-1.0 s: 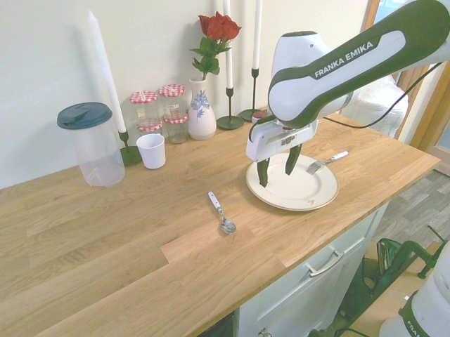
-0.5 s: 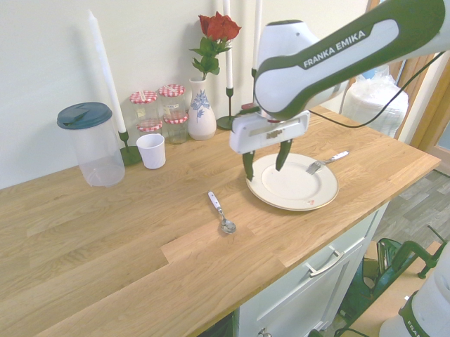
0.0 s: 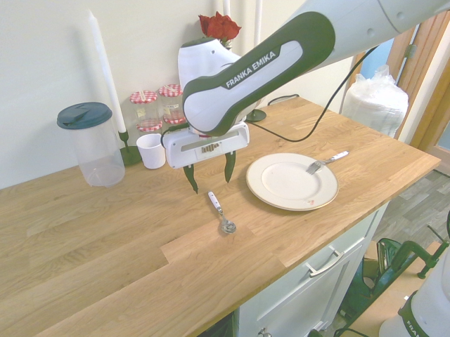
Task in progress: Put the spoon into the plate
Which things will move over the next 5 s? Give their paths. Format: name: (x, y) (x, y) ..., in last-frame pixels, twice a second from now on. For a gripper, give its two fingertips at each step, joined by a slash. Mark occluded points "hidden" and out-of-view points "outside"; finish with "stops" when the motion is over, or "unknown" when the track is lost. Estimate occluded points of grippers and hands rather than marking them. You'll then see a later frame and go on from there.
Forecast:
white-handled spoon: (221, 213) (221, 213) (221, 213) (220, 214) (214, 217) (218, 212) (239, 177) (301, 165) (305, 175) (304, 179) (302, 181)
robot gripper: (197, 193)/(228, 183) (193, 202)/(224, 192) (197, 207)/(221, 199) (202, 208)/(216, 203) (204, 206)/(210, 204) (206, 201)/(213, 198) (227, 166)/(234, 163) (284, 157)/(291, 154) (290, 166)/(297, 164) (291, 171)/(298, 168) (290, 172)/(298, 169)

